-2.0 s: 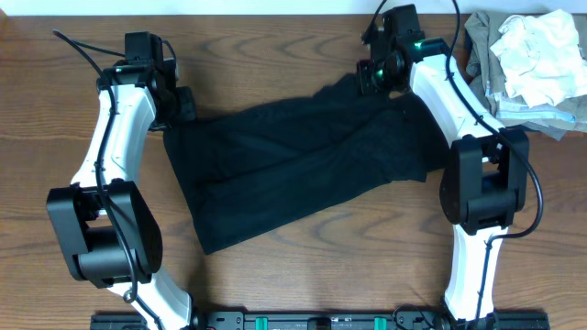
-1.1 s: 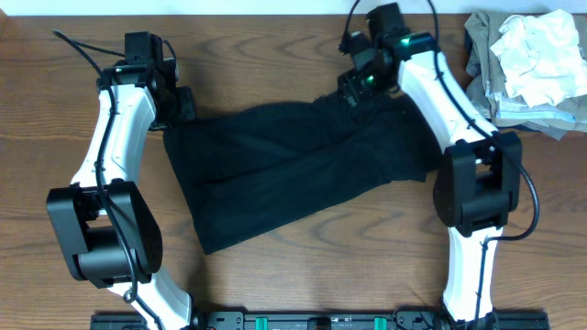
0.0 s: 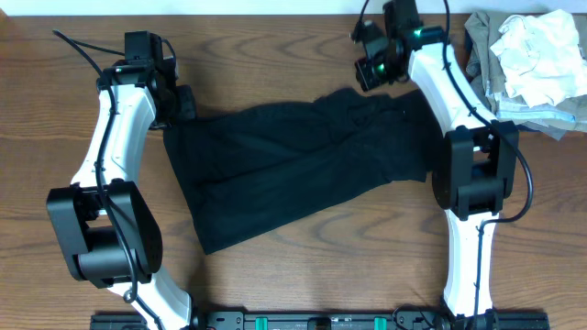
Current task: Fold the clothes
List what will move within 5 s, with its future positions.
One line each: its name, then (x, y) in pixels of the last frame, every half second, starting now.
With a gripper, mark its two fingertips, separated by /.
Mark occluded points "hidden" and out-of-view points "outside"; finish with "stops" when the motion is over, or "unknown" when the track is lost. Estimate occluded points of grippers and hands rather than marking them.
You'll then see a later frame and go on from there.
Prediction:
black shirt: (295, 161) (295, 161) (295, 161) (295, 158) (292, 133) (292, 123) (297, 132) (303, 137) stops
robot's left gripper: (181, 115)/(182, 115) (181, 114)/(182, 114) (181, 114)/(182, 114) (181, 114)/(182, 114) (166, 88)/(167, 88) (167, 94)/(168, 94) (173, 130)/(174, 130) (177, 158)/(185, 157) (162, 163)/(195, 154) (167, 160)/(200, 150) (173, 173)/(201, 164)
robot's right gripper: (358, 72)/(358, 72) (350, 75)/(366, 67) (337, 101)/(352, 93) (344, 88)/(344, 88) (343, 29)/(343, 29) (339, 42)/(339, 42) (367, 72)/(367, 72) (377, 105)/(389, 100) (375, 102)/(390, 96) stops

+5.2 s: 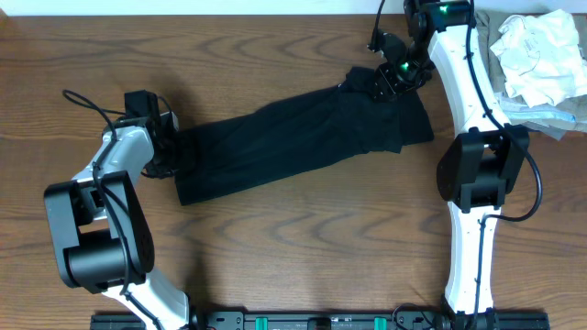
black shirt: (303, 137) (292, 140) (280, 145) (281, 144) (292, 140) (302, 136) stops
robot's left gripper: (181, 167)/(195, 162) (186, 177)/(187, 176) (154, 172)/(155, 172) (176, 146)/(177, 146) (239, 123)/(241, 123) (242, 135)/(264, 131) (249, 146)/(263, 144) (269, 137)/(270, 136) (298, 137)/(308, 137) (263, 147)/(292, 146) (204, 154)/(238, 149)
robot's right gripper: (374, 98)/(389, 92) (374, 98)/(389, 91) (374, 98)/(389, 91) (373, 97)/(389, 90) (373, 97)/(390, 90) (373, 96)/(390, 90) (372, 96)/(390, 89) (372, 96)/(390, 89) (372, 96)/(390, 90) (368, 96)/(392, 86) (366, 114)/(387, 108)

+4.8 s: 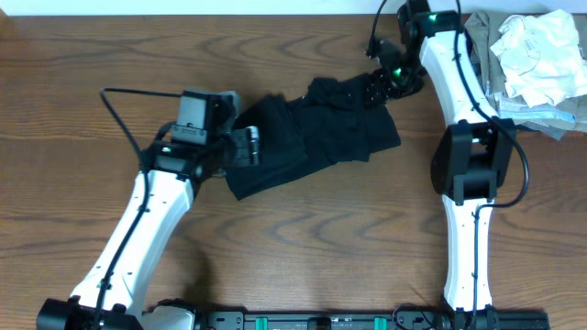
black shirt: (305, 135) (304, 135) (313, 132) (323, 126) (317, 127) (304, 134) stops
robot's left gripper: (228, 145)/(259, 143) (187, 159)/(221, 152) (166, 168)/(201, 159) (148, 175)/(183, 162) (148, 175)/(183, 162) (148, 174)/(182, 161) (166, 168)/(199, 157) (191, 162)/(223, 154) stops
robot's right gripper: (366, 105)/(388, 98) (371, 112)/(386, 108) (387, 108)/(387, 108) (409, 80)/(409, 80) (311, 89)/(311, 89) (256, 141)/(260, 136) (288, 115)/(307, 100) (306, 107)/(328, 95) (300, 118)/(321, 105) (301, 131)/(320, 119) (298, 122)/(320, 106)

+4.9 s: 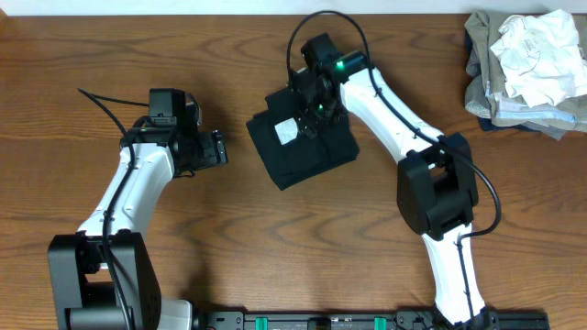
black shirt: (304, 134) (304, 134) (304, 134) (304, 134) (305, 137) (306, 135) (311, 126) (321, 120) (345, 89) (377, 67) (445, 45)
robot's left gripper: (191, 158)/(224, 151) (163, 162)/(195, 151) (153, 166)/(185, 153) (153, 166)/(185, 153) (153, 167)/(186, 153) (154, 168)/(186, 154) (155, 169)/(187, 156) (154, 168)/(187, 155) (154, 166)/(186, 153) stops
robot's right gripper: (301, 130)/(324, 115) (258, 138)/(277, 118) (267, 139)/(288, 116) (267, 146)/(290, 122) (264, 161)/(287, 139) (272, 162)/(283, 150) (277, 148)/(290, 136) (292, 134)/(293, 134) (343, 73)/(343, 73) (378, 54)/(379, 54) outside

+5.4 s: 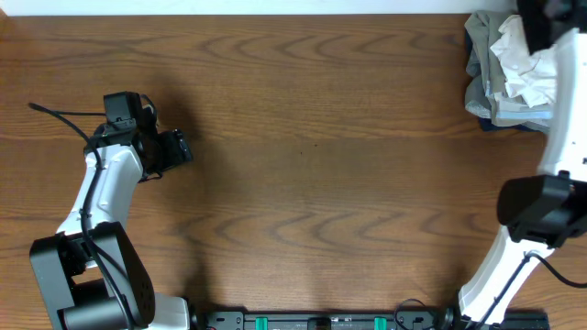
black shirt: (547, 16) hidden (583, 50) (567, 48) (544, 55) stops
robot's right gripper: outside outside outside (568, 30)/(574, 27) (468, 28)/(504, 10) outside (547, 20)/outside (382, 17)/(421, 8) (323, 47)/(366, 39) (346, 62)/(393, 54) (428, 44)/(489, 39)

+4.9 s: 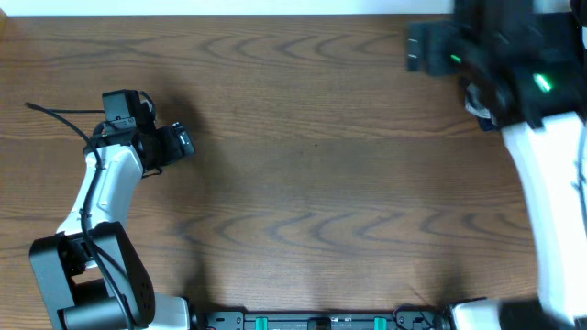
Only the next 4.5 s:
robot's left gripper: (149, 159)/(187, 142) (149, 159)/(187, 142) (149, 159)/(187, 142) (149, 159)/(187, 142) (149, 159)/(187, 142) (149, 159)/(187, 142) (149, 159)/(187, 142) (115, 131)/(161, 113) (121, 139)/(181, 150) (146, 169)/(199, 176)
robot's right gripper: (411, 36)/(471, 29) (440, 121)/(494, 120) (433, 176)/(482, 177) (435, 182)/(483, 184) (438, 181)/(487, 183) stops

